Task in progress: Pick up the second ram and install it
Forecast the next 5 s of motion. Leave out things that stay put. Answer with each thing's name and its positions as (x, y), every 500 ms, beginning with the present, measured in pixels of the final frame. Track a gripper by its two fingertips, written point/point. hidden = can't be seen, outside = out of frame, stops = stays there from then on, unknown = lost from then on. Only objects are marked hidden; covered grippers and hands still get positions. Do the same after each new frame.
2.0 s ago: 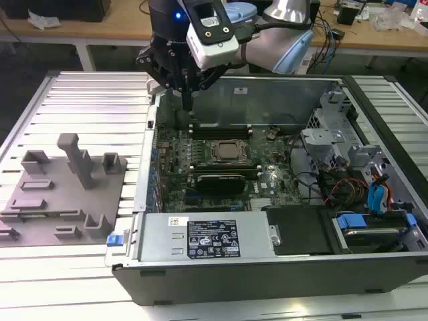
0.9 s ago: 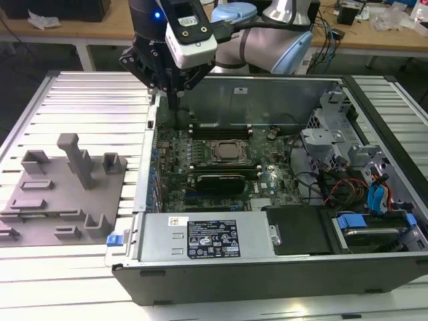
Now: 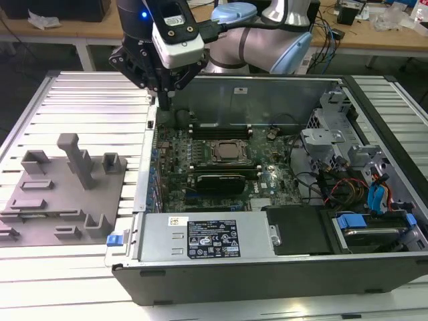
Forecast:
black robot gripper: (163, 109)/(167, 109) (156, 109)/(160, 109) (152, 109)/(156, 109) (147, 109)/(151, 109) (141, 109)/(145, 109) (136, 109)/(140, 109) (132, 109)/(136, 109) (124, 109)/(128, 109) (117, 109)/(121, 109) (110, 109)/(114, 109) (103, 109)/(107, 109)

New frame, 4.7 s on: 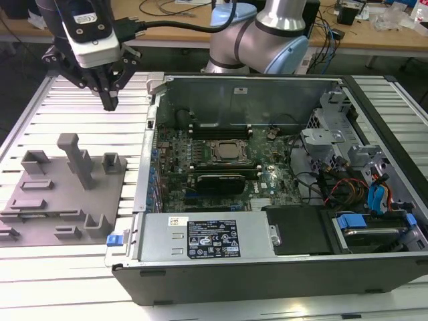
black robot gripper: (108, 109)/(112, 109) (99, 109)/(103, 109) (92, 109)/(96, 109) (87, 109)/(91, 109) (81, 109)/(85, 109) (75, 109)/(79, 109) (70, 109)/(74, 109) (65, 109)/(69, 109) (58, 109)/(62, 109) (49, 109)/(53, 109) (44, 109)/(48, 109)

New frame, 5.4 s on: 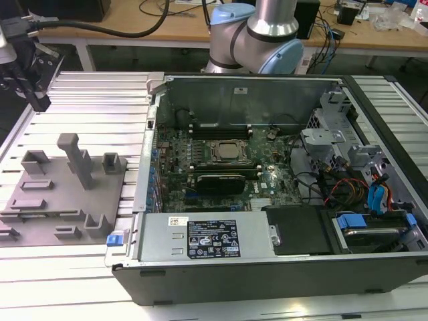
black robot gripper: (40, 110)/(44, 110) (36, 113)/(40, 113) (32, 117)/(36, 117) (30, 119)/(34, 119) (24, 125)/(28, 125) (17, 131)/(21, 131) (11, 137)/(15, 137) stops

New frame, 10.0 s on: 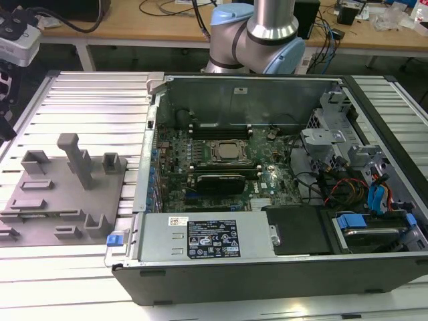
black robot gripper: (9, 138)/(13, 136) (9, 138)/(13, 136) (9, 138)/(13, 136) (9, 138)/(12, 136) (9, 138)/(12, 135) (9, 138)/(12, 135) (8, 139)/(12, 134) (6, 141)/(13, 133) (5, 144)/(14, 132) (8, 147)/(17, 135) (10, 150)/(19, 138)

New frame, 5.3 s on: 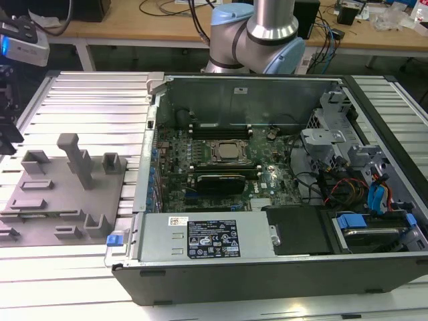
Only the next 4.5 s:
black robot gripper: (11, 152)/(20, 140) (14, 155)/(22, 143) (15, 157)/(23, 145) (17, 160)/(25, 148) (18, 162)/(27, 150) (20, 164)/(29, 152) (22, 166)/(31, 154) (26, 171)/(34, 159) (28, 174)/(36, 162) (29, 176)/(37, 164)

